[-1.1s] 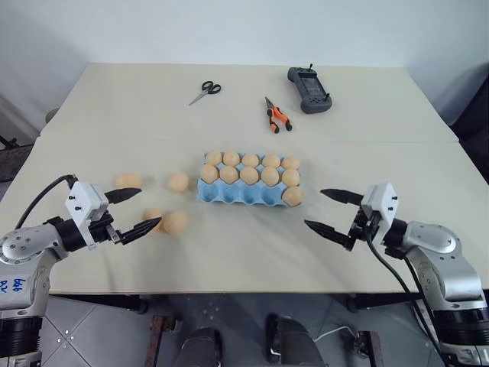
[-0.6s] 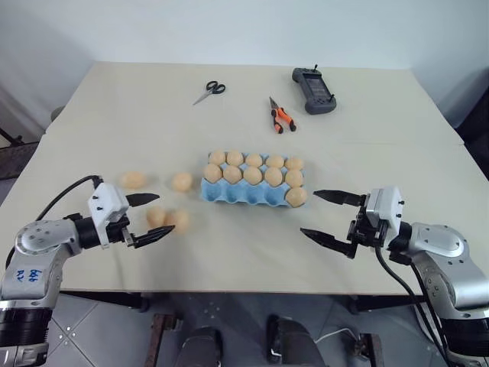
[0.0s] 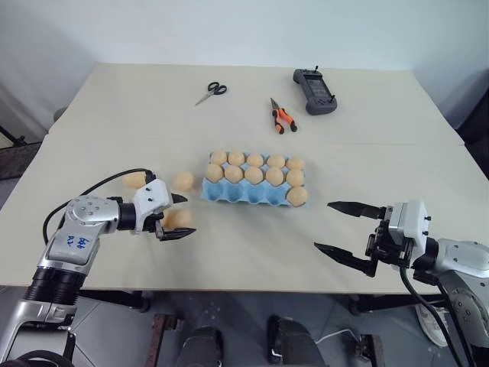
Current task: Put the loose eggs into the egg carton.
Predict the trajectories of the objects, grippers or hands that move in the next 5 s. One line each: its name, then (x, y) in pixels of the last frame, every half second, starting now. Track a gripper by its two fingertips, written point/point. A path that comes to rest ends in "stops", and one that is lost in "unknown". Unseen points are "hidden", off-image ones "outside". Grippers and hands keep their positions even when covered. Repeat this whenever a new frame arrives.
brown egg: (181, 219) (199, 208) (264, 180) (281, 190) (274, 194) stops
brown egg: (166, 218) (180, 210) (199, 216) (230, 219) (246, 223) (266, 226) (287, 229) (279, 213) (268, 194) (254, 188) (251, 193)
left gripper: (188, 200)/(196, 229) (206, 198)/(211, 213) (273, 170)/(277, 186) (290, 176)/(294, 197) (216, 138)/(227, 169) (192, 175)/(202, 207) (186, 200)/(196, 234) (186, 202)/(198, 235) (178, 200)/(193, 230) (171, 198)/(188, 225) (149, 195)/(173, 219)
right gripper: (327, 204)/(313, 243) (324, 202)/(309, 241) (322, 197)/(307, 235) (323, 197)/(306, 234) (312, 194)/(296, 232) (305, 200)/(290, 235) (296, 207)/(282, 238) (287, 198)/(271, 223) (276, 185)/(259, 205) (267, 177)/(252, 200) (294, 182)/(278, 213)

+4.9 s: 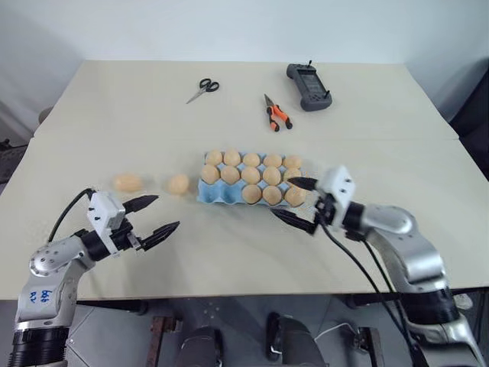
brown egg: (178, 184) (176, 183) (183, 182) (182, 182) (192, 173) (234, 187) (231, 189) (234, 189) (233, 189) (231, 189) (236, 189)
brown egg: (128, 183) (126, 183) (138, 182) (131, 181) (135, 179) (134, 180) (131, 182) (134, 181) (134, 180) (136, 183) (182, 164)
left gripper: (159, 196)/(180, 222) (112, 193)/(143, 208) (157, 165)/(183, 183) (182, 170)/(199, 182) (190, 163)/(212, 173) (241, 176)/(251, 193) (187, 171)/(206, 193) (107, 191)/(139, 203) (121, 167)/(152, 176) (132, 173)/(154, 177) (189, 152)/(202, 164)
right gripper: (287, 179)/(270, 209) (325, 195)/(307, 228) (319, 189)/(302, 225) (316, 187)/(297, 222) (316, 185)/(297, 221) (317, 184)/(297, 219) (314, 187)/(295, 223) (306, 188)/(290, 224) (302, 185)/(287, 222) stops

